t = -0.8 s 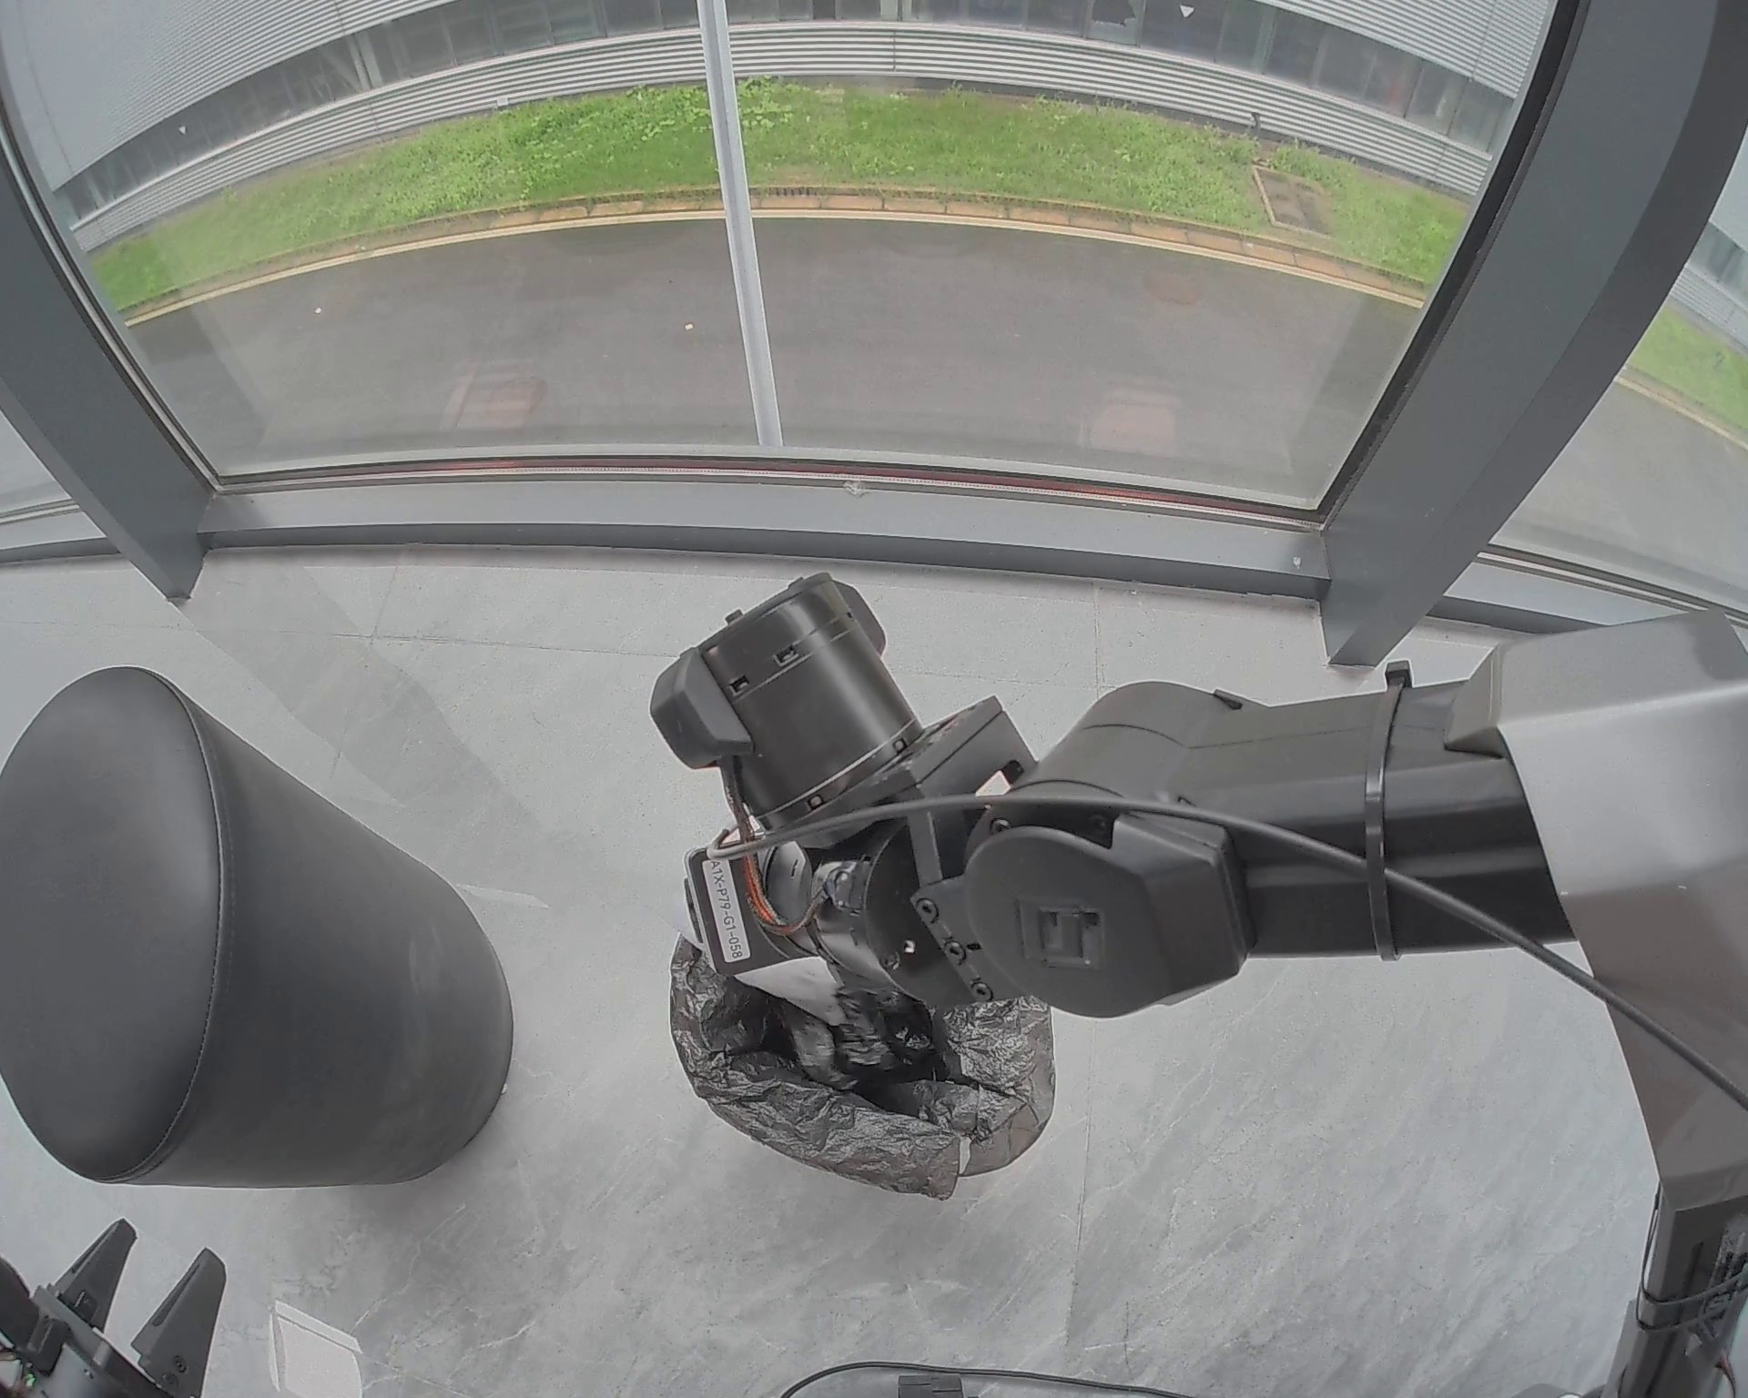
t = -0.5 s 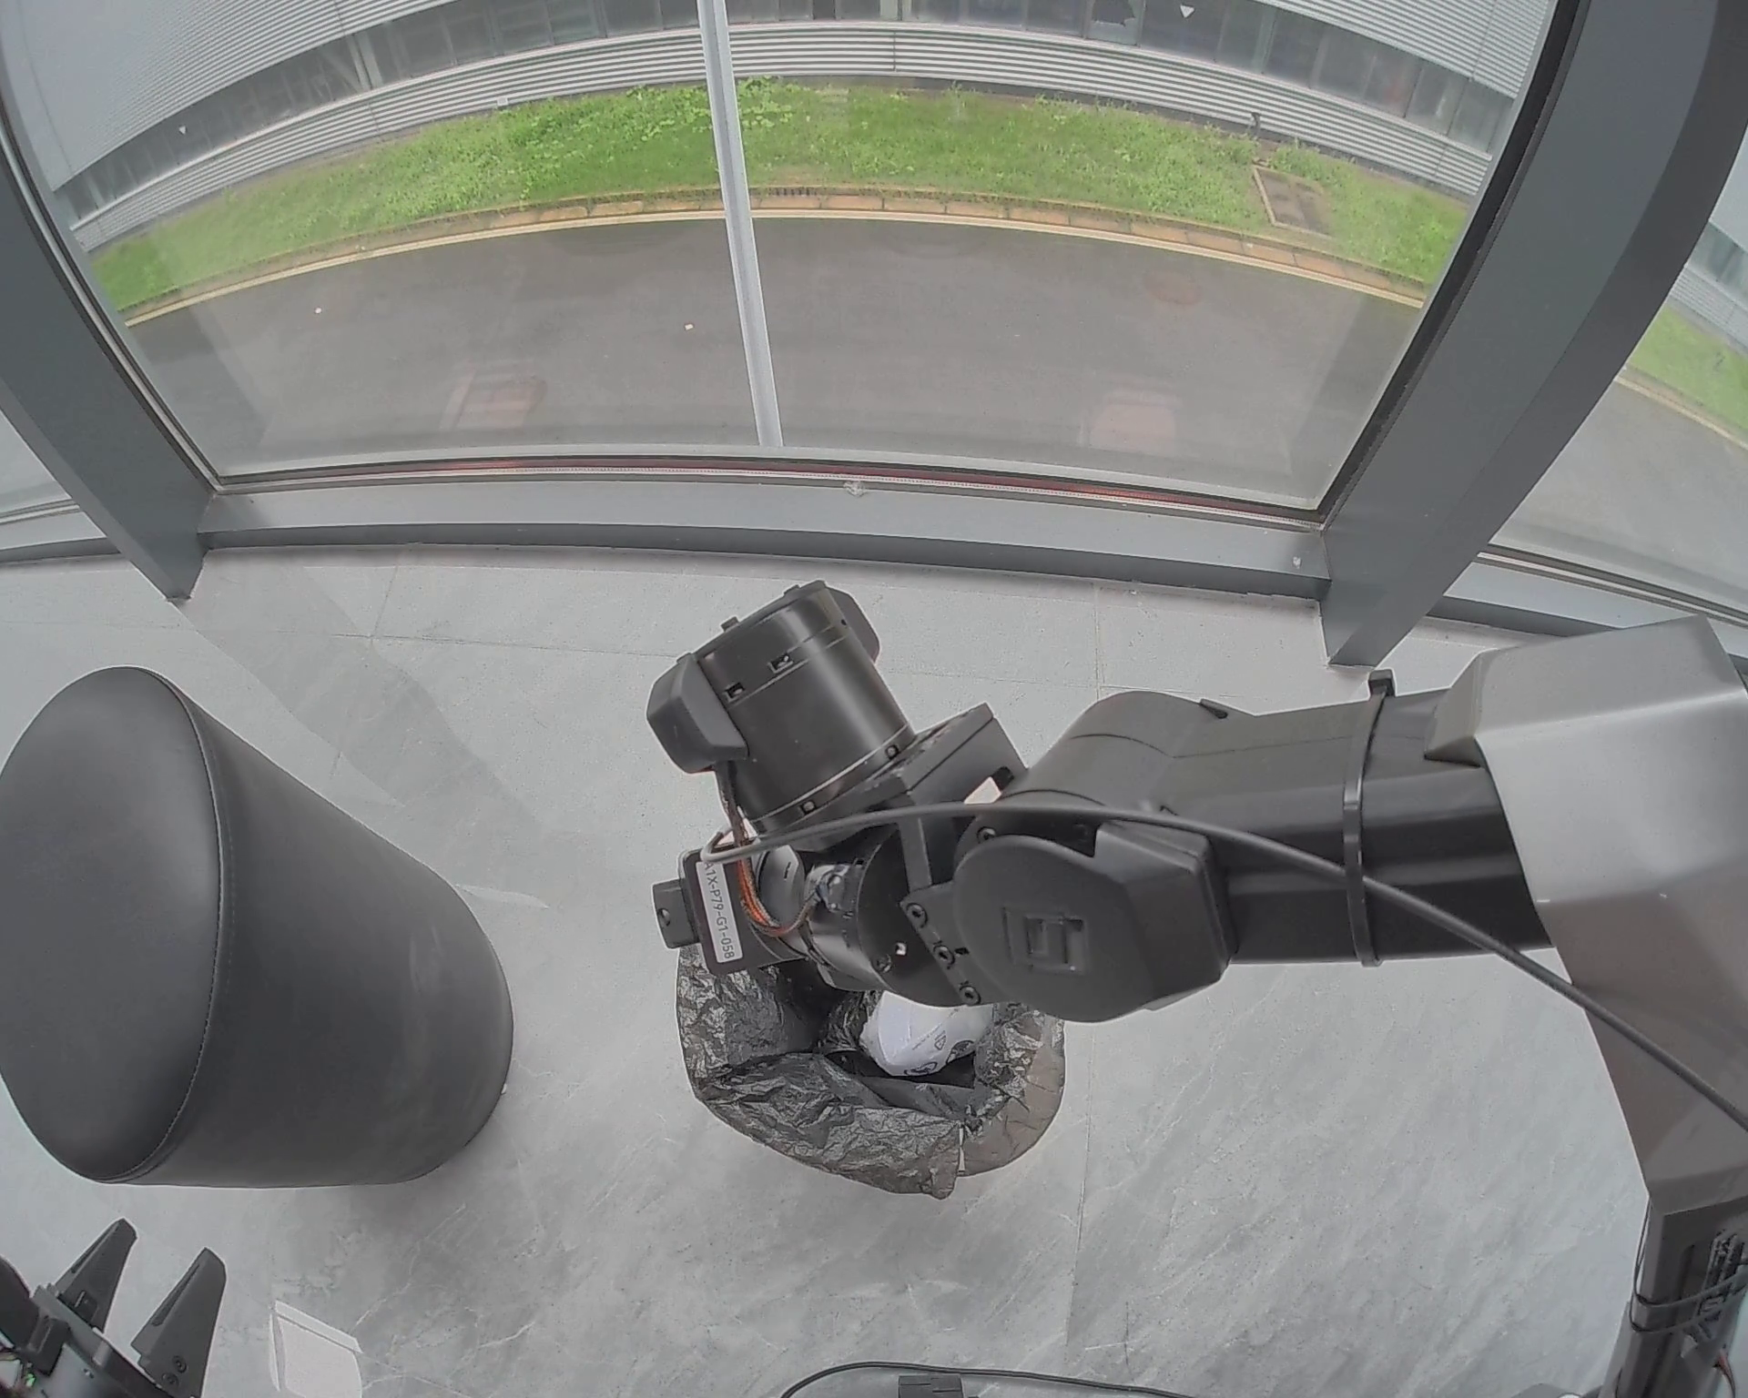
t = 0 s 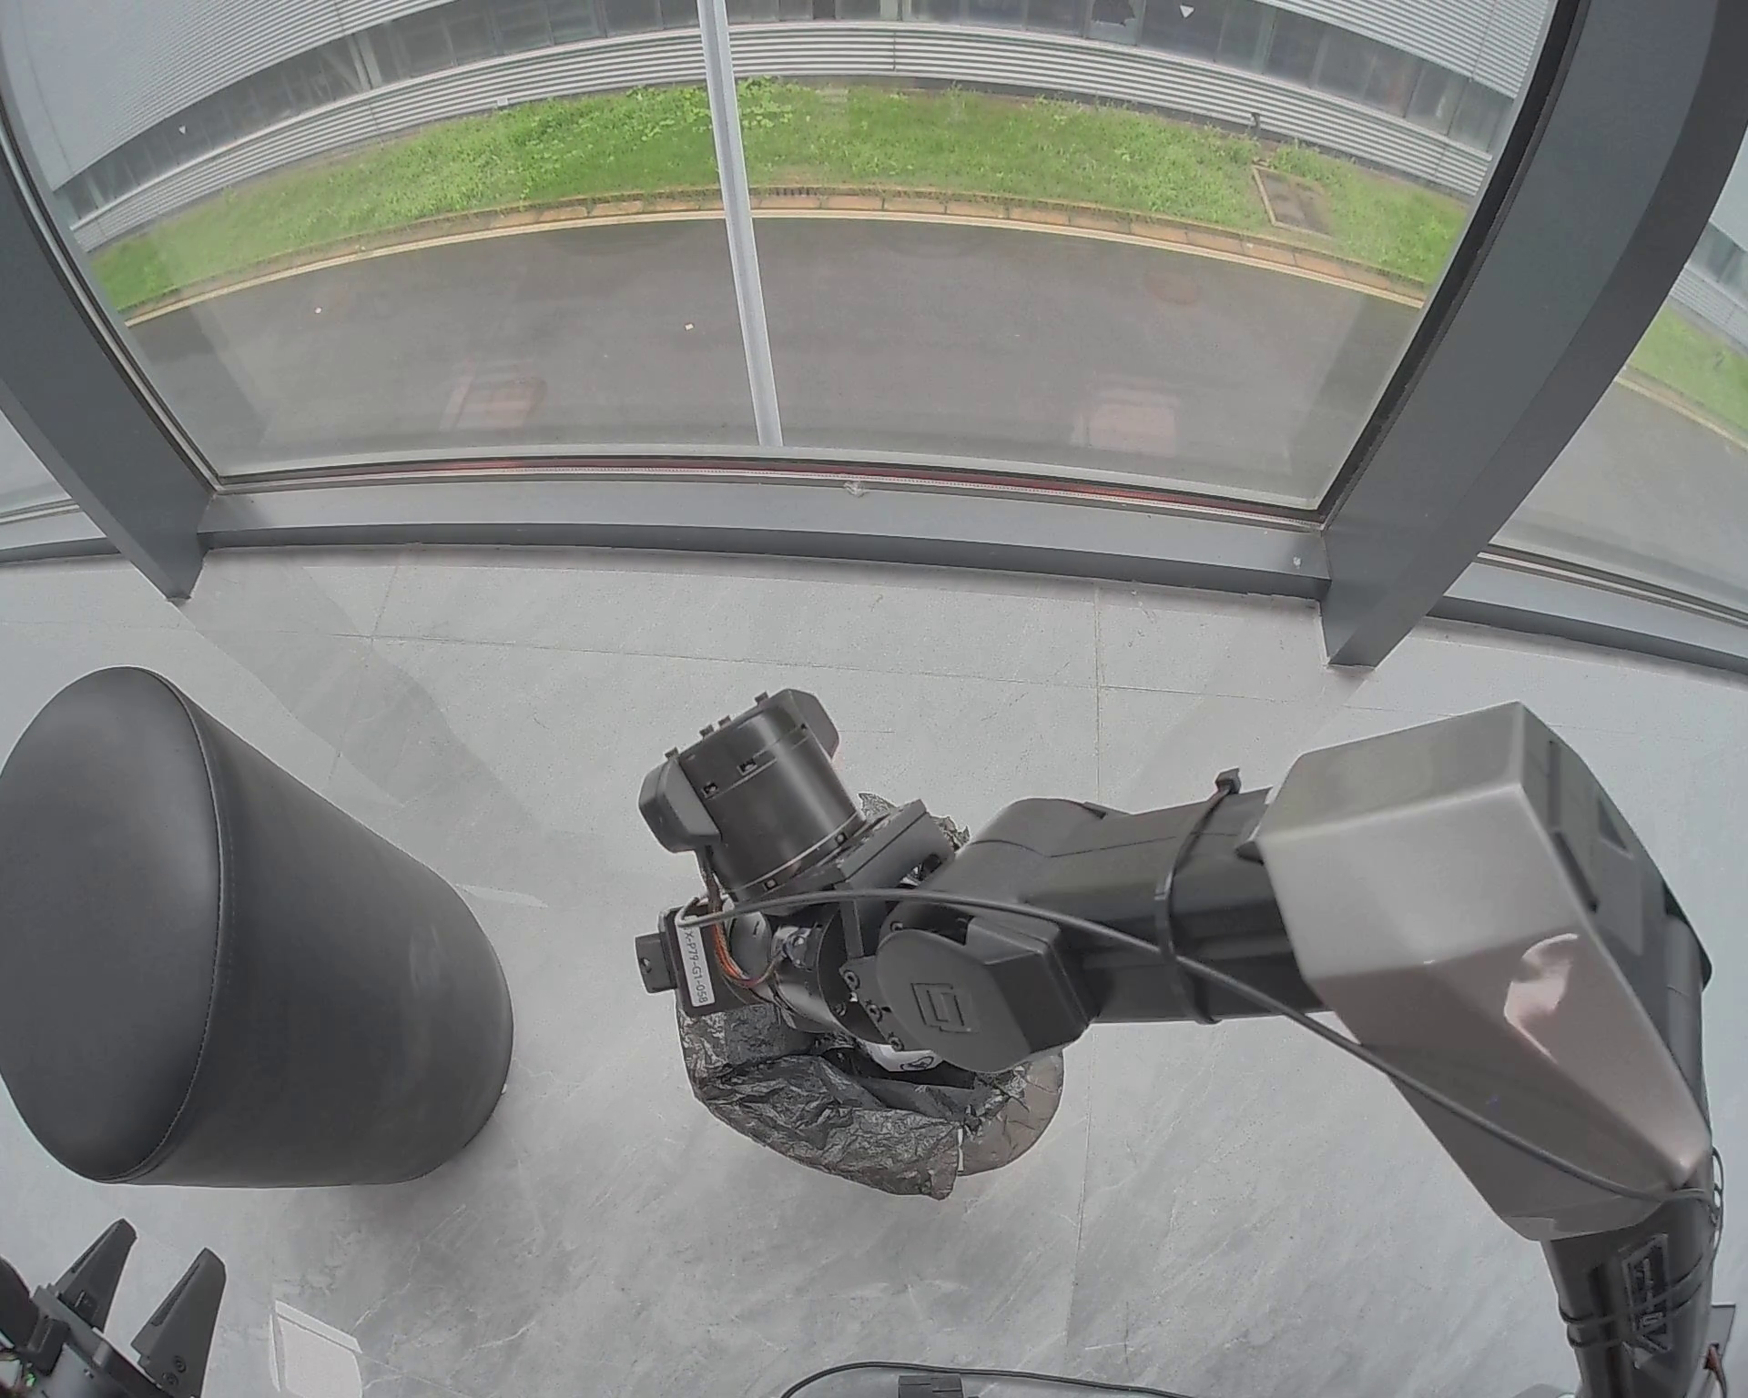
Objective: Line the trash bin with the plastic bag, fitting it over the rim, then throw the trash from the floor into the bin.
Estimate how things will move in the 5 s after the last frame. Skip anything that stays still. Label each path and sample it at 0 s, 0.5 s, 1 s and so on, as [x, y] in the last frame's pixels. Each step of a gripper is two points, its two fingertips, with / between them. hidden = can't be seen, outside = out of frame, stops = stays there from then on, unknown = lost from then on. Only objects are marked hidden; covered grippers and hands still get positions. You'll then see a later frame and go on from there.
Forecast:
robot's left gripper: [138, 1232]/[219, 1262] [138, 1232]/[219, 1262] [138, 1232]/[220, 1262] [138, 1232]/[219, 1262] [138, 1232]/[219, 1262] [138, 1232]/[219, 1262] [136, 1231]/[217, 1261] [122, 1222]/[213, 1257] [151, 1224]/[270, 1312] [177, 1230]/[308, 1350] [180, 1233]/[299, 1341]
robot's right gripper: [657, 945]/[818, 911] [763, 1036]/[906, 1001] [780, 1039]/[917, 1006] [782, 1019]/[916, 990] [781, 1034]/[911, 1005] [793, 1012]/[928, 985] [890, 841]/[1045, 826] [1246, 579]/[1392, 610] [1613, 493]/[1724, 550] outside outside

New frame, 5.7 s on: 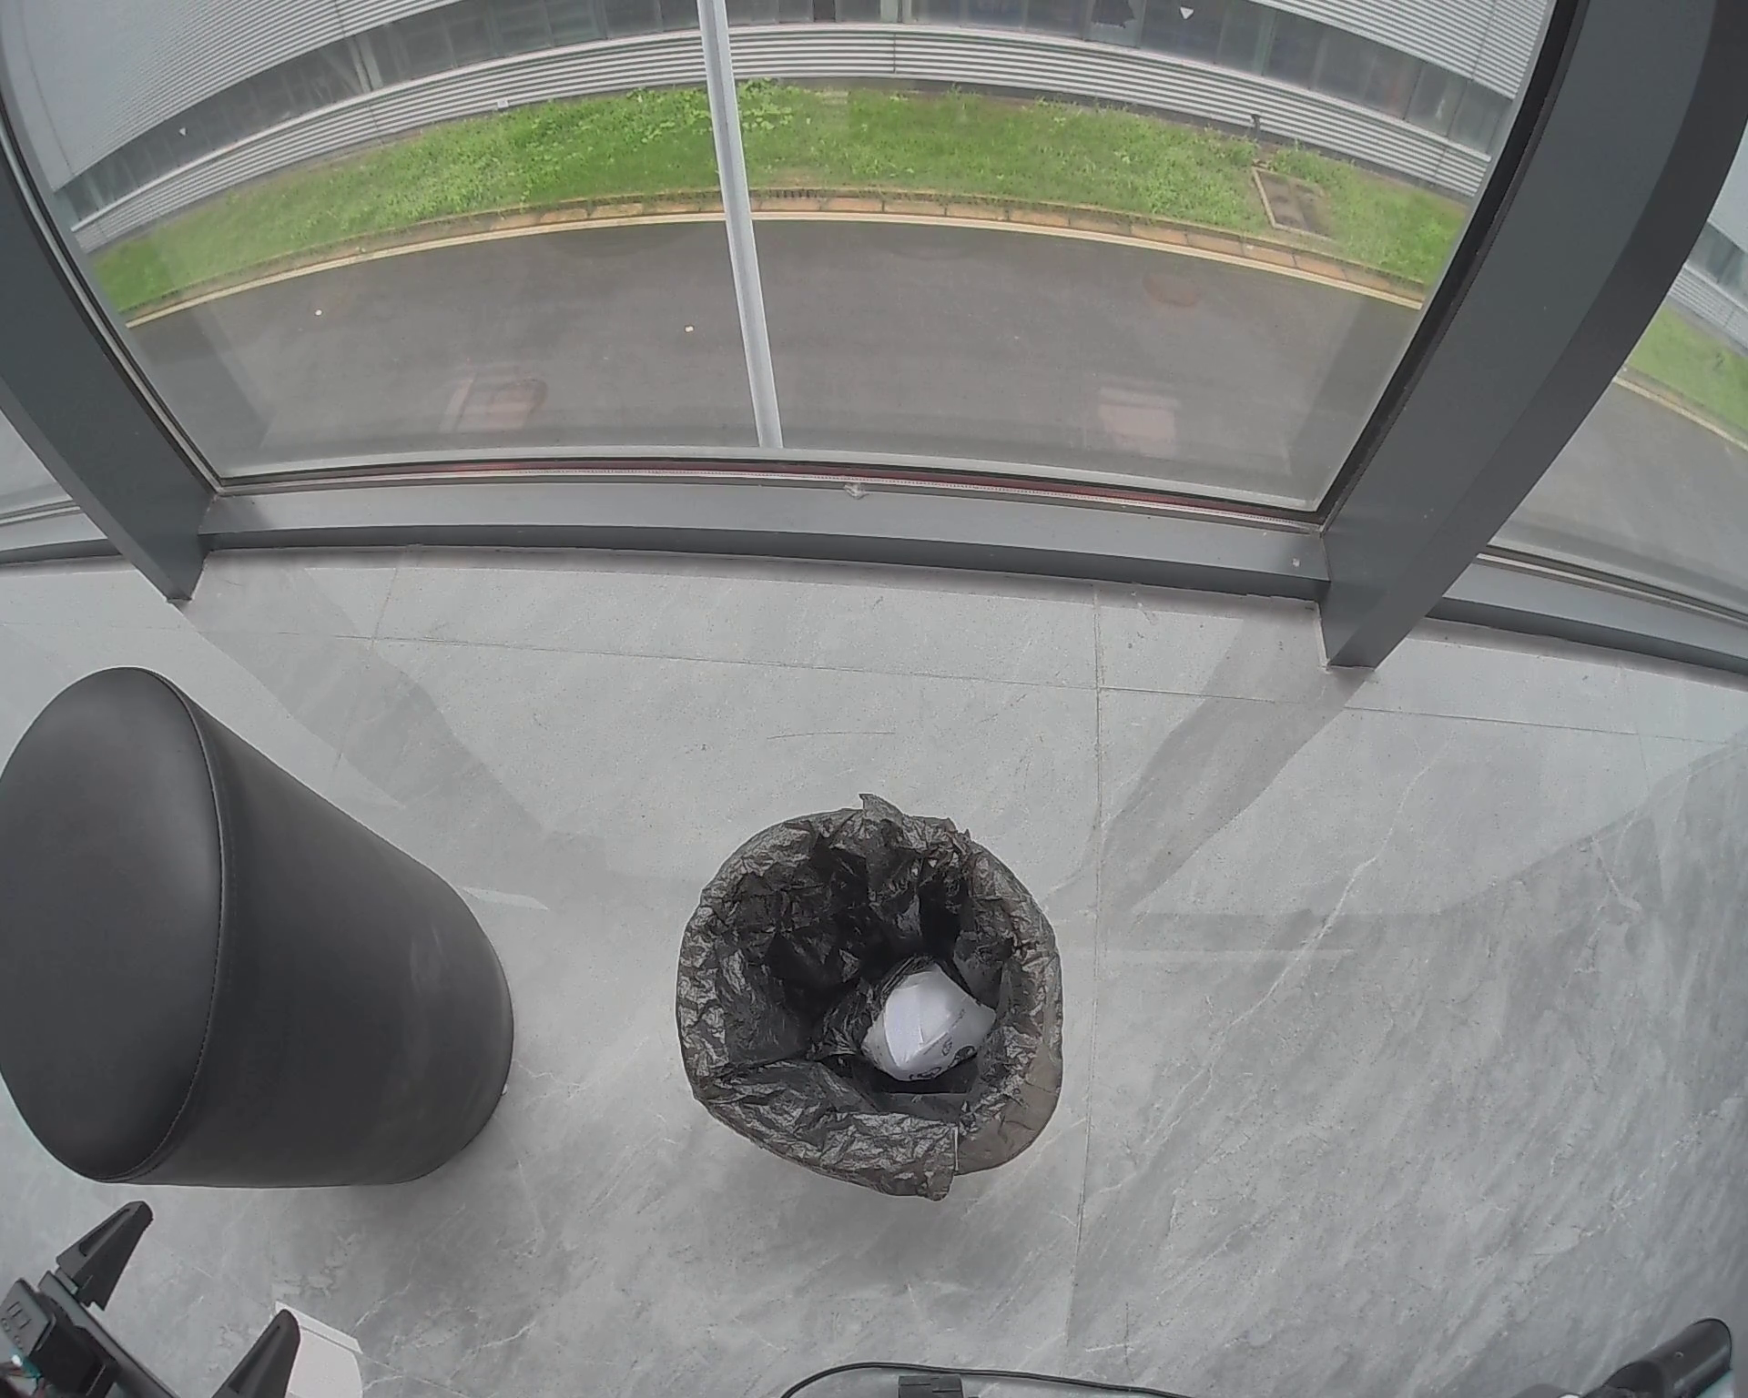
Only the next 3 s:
robot's left gripper: [157, 1214]/[292, 1318] [115, 1202]/[248, 1280] [102, 1197]/[230, 1271] [105, 1200]/[232, 1273] [113, 1204]/[239, 1278] [89, 1189]/[213, 1258] unknown
robot's right gripper: outside outside [1683, 1139]/outside [1648, 1174]/[1744, 1103] stops

